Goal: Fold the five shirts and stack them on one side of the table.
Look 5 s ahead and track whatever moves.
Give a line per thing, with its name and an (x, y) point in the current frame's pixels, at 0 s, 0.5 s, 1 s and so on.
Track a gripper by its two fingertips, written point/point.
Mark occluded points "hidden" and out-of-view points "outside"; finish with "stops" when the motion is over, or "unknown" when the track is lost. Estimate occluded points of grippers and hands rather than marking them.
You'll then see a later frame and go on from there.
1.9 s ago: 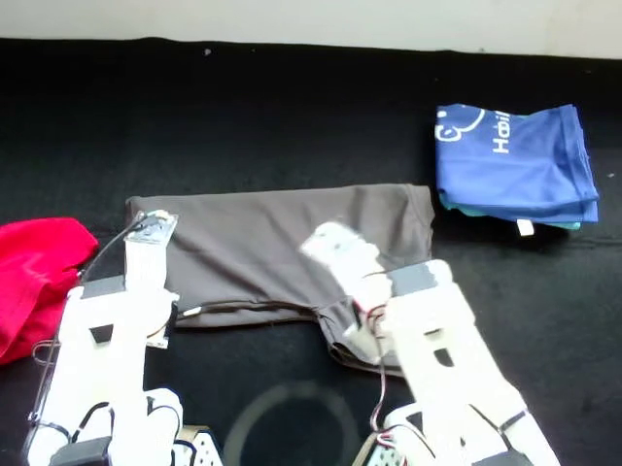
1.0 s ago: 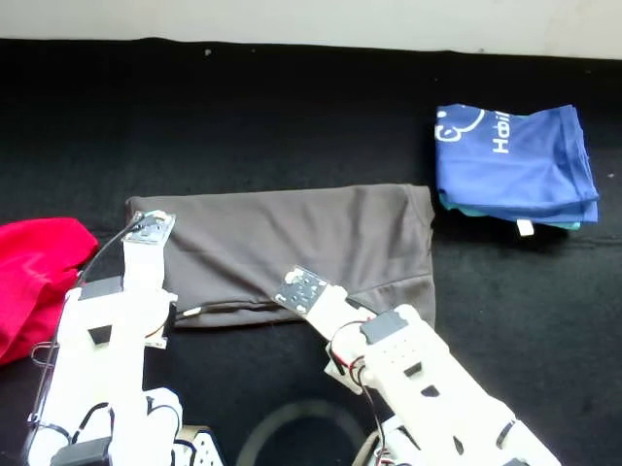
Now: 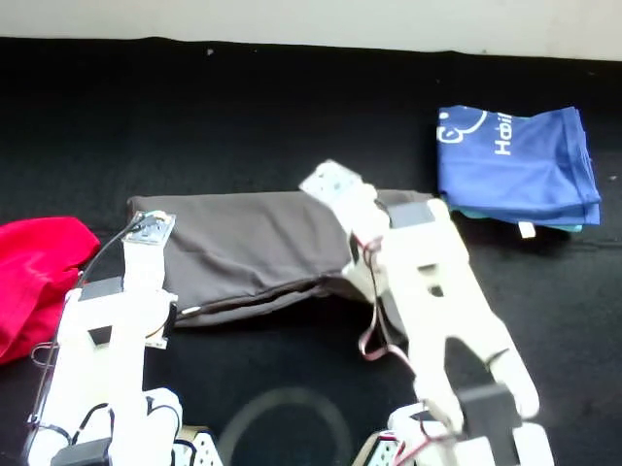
gray shirt: (280, 253) (275, 249) (275, 249) (275, 249) (275, 249) (275, 249) (275, 249) (267, 250) (246, 250) (255, 249) (288, 246)
left gripper: (162, 314)/(172, 314) (162, 314)/(172, 314) (162, 314)/(172, 314) (123, 301)/(132, 300) (105, 284)/(119, 282) (109, 276)/(140, 272) (117, 267)/(154, 264) (118, 254)/(147, 252) (104, 233)/(118, 231) (156, 214)/(165, 215) (260, 220)/(268, 222)
right gripper: (363, 282)/(371, 278) (344, 234)/(354, 230) (363, 202)/(383, 197) (296, 254)/(311, 248) (266, 274)/(279, 267) (327, 236)/(349, 227) (382, 217)/(408, 210) (418, 230)/(445, 226) (433, 272)/(460, 270) (447, 319)/(471, 321) (453, 338)/(476, 343)

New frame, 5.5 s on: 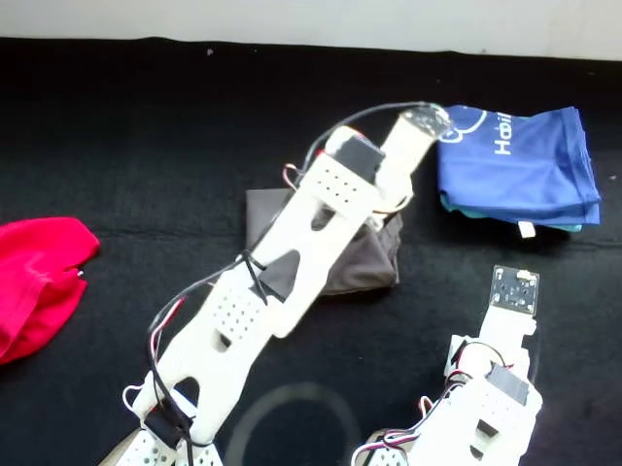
left gripper: (363, 225)/(371, 230) (346, 196)/(366, 204) (307, 235)/(322, 241) (314, 241)/(327, 246) (322, 248)/(331, 252) (358, 262)/(367, 266) (358, 247)/(369, 252) (381, 263)/(390, 268) (332, 238)/(340, 241) (263, 205)/(272, 207) (249, 202)/(258, 204)
right gripper: (459, 357)/(481, 364) (459, 357)/(481, 364) (459, 357)/(481, 364) (459, 357)/(481, 364) (459, 357)/(481, 364) (459, 357)/(481, 364) (459, 357)/(481, 364) (459, 357)/(481, 364) (459, 357)/(481, 364) (462, 344)/(485, 351) (446, 317)/(469, 322)

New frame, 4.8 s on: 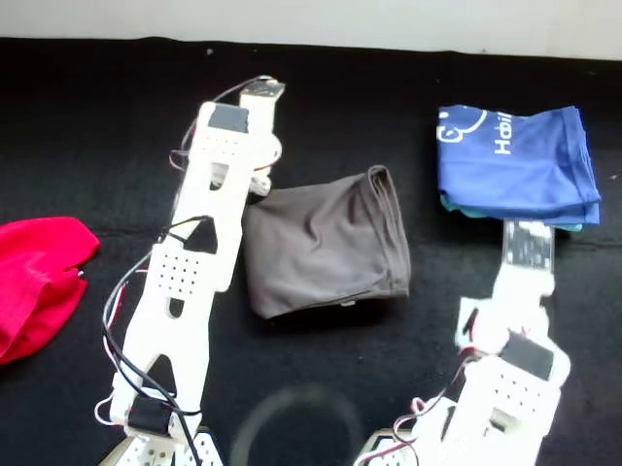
left gripper: (248, 202)/(257, 204) (250, 201)/(259, 203) (250, 201)/(259, 203) (236, 188)/(245, 190) (221, 181)/(231, 183) (230, 220)/(239, 222) (247, 269)/(256, 272) (244, 280)/(253, 283) (244, 280)/(253, 283) (234, 264)/(243, 268) (200, 238)/(210, 240)
right gripper: (466, 325)/(491, 332) (415, 306)/(436, 306) (389, 297)/(405, 294) (406, 290)/(421, 287) (409, 248)/(426, 246) (387, 196)/(402, 195) (385, 193)/(399, 192) (391, 199)/(404, 198) (366, 200)/(380, 198) (397, 193)/(411, 193) (398, 205)/(423, 203)

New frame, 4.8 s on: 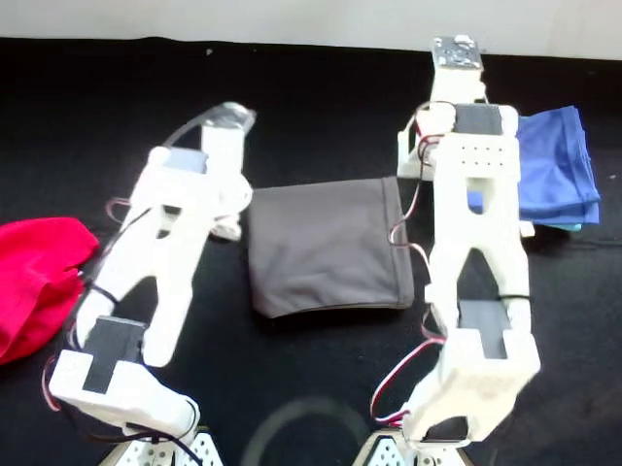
gray shirt: (329, 248) (329, 248) (329, 248) (327, 241) (370, 184) (463, 146) (493, 143) (505, 145) (516, 145) (523, 145) (523, 145)
left gripper: (219, 241)/(228, 244) (172, 234)/(182, 235) (170, 240)/(180, 241) (150, 242)/(159, 242) (152, 249)/(162, 249) (155, 257)/(165, 257) (155, 259)/(165, 259) (152, 251)/(162, 251) (147, 242)/(158, 242) (126, 241)/(142, 239) (79, 254)/(109, 246)
right gripper: (410, 184)/(427, 184) (381, 236)/(417, 232) (367, 249)/(414, 240) (363, 240)/(376, 237) (394, 174)/(404, 173) (476, 149)/(486, 150) (523, 163)/(532, 165) (541, 163)/(554, 167) (555, 158)/(571, 163) (551, 149)/(570, 154) (519, 132)/(541, 137)

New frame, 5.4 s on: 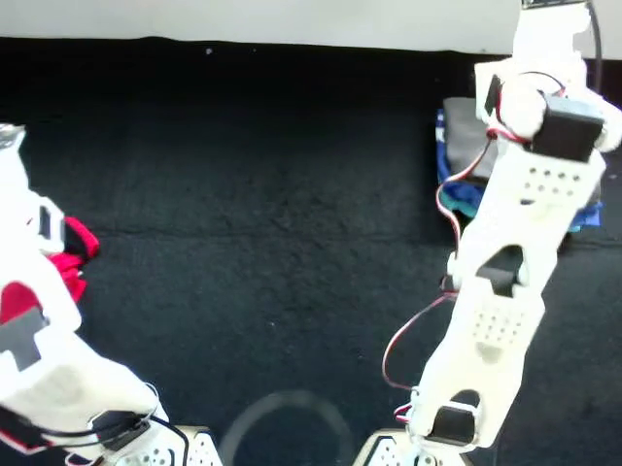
red shirt: (33, 283) (33, 283) (31, 282) (51, 256) (199, 257) (227, 272) (243, 281) (243, 281) (243, 281) (241, 288) (265, 271)
white shirt: hidden hidden hidden hidden (102, 245) (110, 257) (114, 265) (108, 269) (105, 271) (105, 272) (125, 262)
left gripper: (41, 264)/(83, 251) (60, 260)/(105, 243) (67, 245)/(77, 240) (129, 165)/(139, 163) (253, 165)/(263, 172) (166, 195)/(199, 193) (111, 244)/(150, 238) (86, 294)/(103, 292) (24, 309)/(34, 305) (45, 303)/(71, 298) (90, 289)/(120, 291)
right gripper: (493, 118)/(517, 123) (476, 202)/(510, 205) (449, 277)/(476, 278) (428, 323)/(452, 321) (441, 338)/(466, 340) (427, 340)/(451, 339) (392, 321)/(420, 313) (313, 292)/(347, 271) (245, 291)/(277, 265) (246, 300)/(260, 289) (291, 254)/(301, 249)

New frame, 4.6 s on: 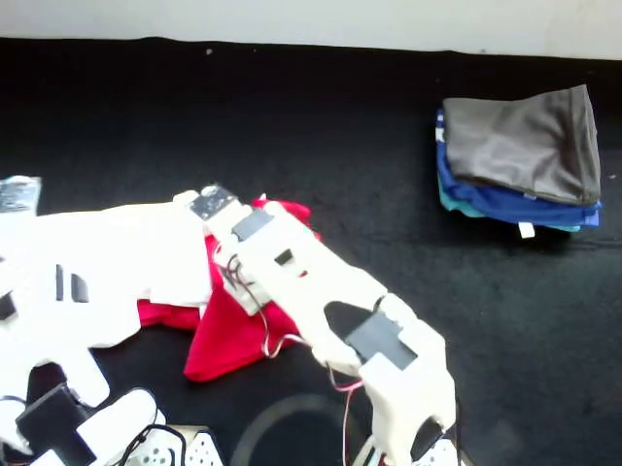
red shirt: (240, 289) (271, 267) (296, 235) (291, 251) (291, 251) (291, 251) (296, 253) (308, 254) (313, 254) stops
white shirt: (105, 272) (130, 260) (161, 250) (112, 261) (31, 283) stops
left gripper: (53, 301)/(84, 296) (99, 286)/(129, 290) (136, 291)/(158, 299) (69, 303)/(80, 303) outside outside (26, 242)/(66, 236) (39, 248)/(82, 245) outside outside outside
right gripper: (250, 302)/(259, 295) (301, 242)/(311, 237) (328, 191)/(337, 188) (375, 163)/(386, 160) (375, 163)/(386, 160) (374, 163)/(385, 160) (366, 173)/(384, 169) (302, 211)/(329, 199) (183, 274)/(209, 252) (147, 316)/(169, 290) (130, 333)/(149, 307)

